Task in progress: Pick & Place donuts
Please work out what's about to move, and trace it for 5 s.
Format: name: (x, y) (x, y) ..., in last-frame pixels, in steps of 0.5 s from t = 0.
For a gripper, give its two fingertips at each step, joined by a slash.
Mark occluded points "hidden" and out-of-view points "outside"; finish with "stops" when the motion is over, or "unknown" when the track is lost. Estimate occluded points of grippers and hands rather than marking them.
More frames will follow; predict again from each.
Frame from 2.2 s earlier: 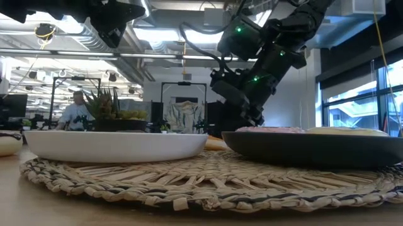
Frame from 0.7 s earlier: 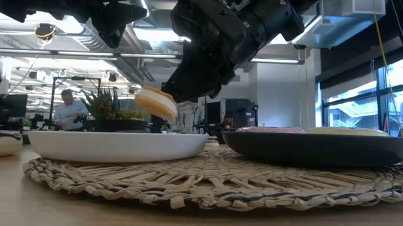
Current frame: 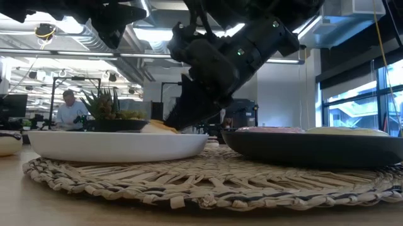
robot's left gripper: (146, 14)/outside (145, 17)/(137, 2) (145, 17)/(137, 2) (143, 20)/(136, 5) (144, 20)/(136, 5) (149, 21)/(144, 9) (191, 48)/(192, 41) (208, 101)/(212, 97) (205, 137)/(213, 134) (201, 138)/(210, 137) (200, 142)/(207, 141)
robot's right gripper: (162, 131)/(162, 131) (161, 131)/(162, 131) (161, 118)/(165, 120) (200, 108)/(199, 109) (263, 81)/(263, 83) (286, 86)/(288, 88) (272, 72)/(272, 74) (279, 80)/(278, 81) stops

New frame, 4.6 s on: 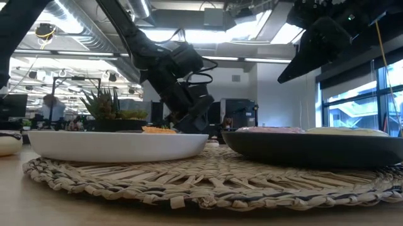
orange-iced donut: (159, 135) (159, 135) (159, 135) (159, 135) (159, 135) (156, 128) (171, 131) (178, 138) stops
small chocolate sprinkle donut: (209, 144) (209, 144) (207, 143) (192, 107) (139, 109) (124, 136) (140, 122) (137, 122) (142, 127) (136, 137) (135, 137)
robot's left gripper: (200, 139)/(209, 137) (200, 144)/(207, 143) (202, 144)/(206, 144) (194, 107)/(194, 107) (145, 108)/(145, 108) (128, 133)/(128, 133) (146, 121)/(146, 121) (139, 122)/(140, 121) (141, 131)/(142, 131) (138, 137)/(138, 136) (135, 138)/(136, 137)

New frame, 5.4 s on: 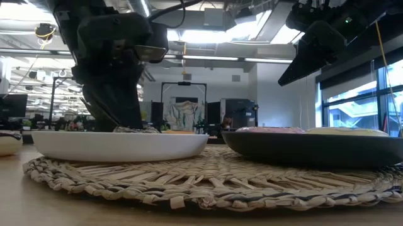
large chocolate-glazed donut: (1, 143) (1, 143) (1, 143) (1, 143) (1, 143) (1, 139) (0, 137) (14, 122) (86, 51) (154, 16) (163, 25)
robot's left gripper: (138, 137)/(139, 136) (136, 134)/(139, 132) (85, 103)/(88, 101) (4, 92)/(12, 93) outside outside outside outside (96, 45)/(96, 45) (169, 16)/(169, 16) (175, 32)/(175, 32)
robot's right gripper: (279, 83)/(279, 84) (279, 83)/(279, 84) (279, 83)/(280, 84) (280, 84)/(281, 85) (280, 84)/(281, 85) (280, 84)/(281, 85) (280, 84)/(281, 85) (279, 83)/(280, 84) (250, 43)/(249, 46) (223, 18)/(214, 19) outside

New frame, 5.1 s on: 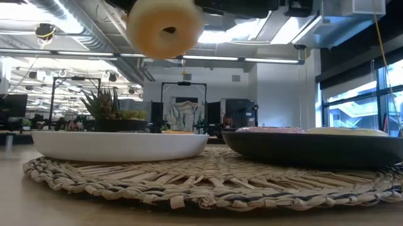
large chocolate-glazed donut: (165, 27) (169, 28) (173, 47) (227, 84) (272, 98) (285, 123) (288, 125) stops
robot's left gripper: (175, 32)/(175, 32) (179, 26)/(179, 26) (183, 26)/(181, 23) (164, 24)/(161, 19) (161, 17)/(161, 11) (161, 17)/(161, 11) (161, 17)/(161, 11) (130, 11)/outside outside outside outside
robot's right gripper: outside (190, 17)/(185, 17) (187, 25)/(187, 24) (230, 63)/(230, 63) (275, 85)/(275, 85) (285, 107)/(284, 107) (291, 109)/(284, 108) (280, 59)/(271, 65) (273, 61)/(267, 65) stops

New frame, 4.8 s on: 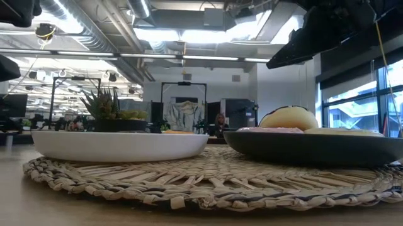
green donut with chocolate drizzle: hidden hidden hidden hidden (191, 19) (195, 21) (193, 20) (192, 20) (194, 24) (255, 38) (316, 53)
robot's left gripper: outside outside outside outside (191, 10)/(191, 10) (193, 11)/(193, 11) (195, 8)/(195, 8) (194, 6)/(195, 8) (193, 2)/(198, 7) outside (182, 13)/(191, 14)
robot's right gripper: (272, 61)/(267, 66) (272, 61)/(267, 66) (271, 60)/(267, 65) (256, 17)/(251, 30) (226, 15)/(227, 28) (215, 7)/(219, 24) (210, 2)/(213, 17) (203, 17)/(205, 21) (207, 22)/(208, 23) (241, 37)/(241, 37) (334, 33)/(333, 33)

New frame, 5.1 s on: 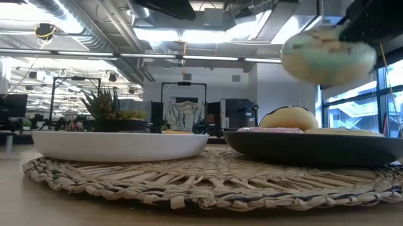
green donut with chocolate drizzle: (328, 56) (330, 100) (331, 110) (333, 113) stops
robot's left gripper: (184, 16)/(192, 18) (183, 16)/(192, 18) (183, 17)/(191, 18) (182, 18)/(190, 20) (182, 18)/(190, 20) (183, 21)/(191, 23) (184, 24)/(192, 25) (184, 24)/(192, 25) (187, 26)/(194, 24) (219, 23)/(228, 17) (224, 20)/(232, 16)
robot's right gripper: (339, 42)/(338, 43) (341, 84)/(340, 85) (342, 95)/(340, 96) (347, 95)/(338, 97) (333, 82)/(322, 85) outside outside outside (402, 142)/(402, 142) (278, 40)/(278, 41) (243, 35)/(243, 35)

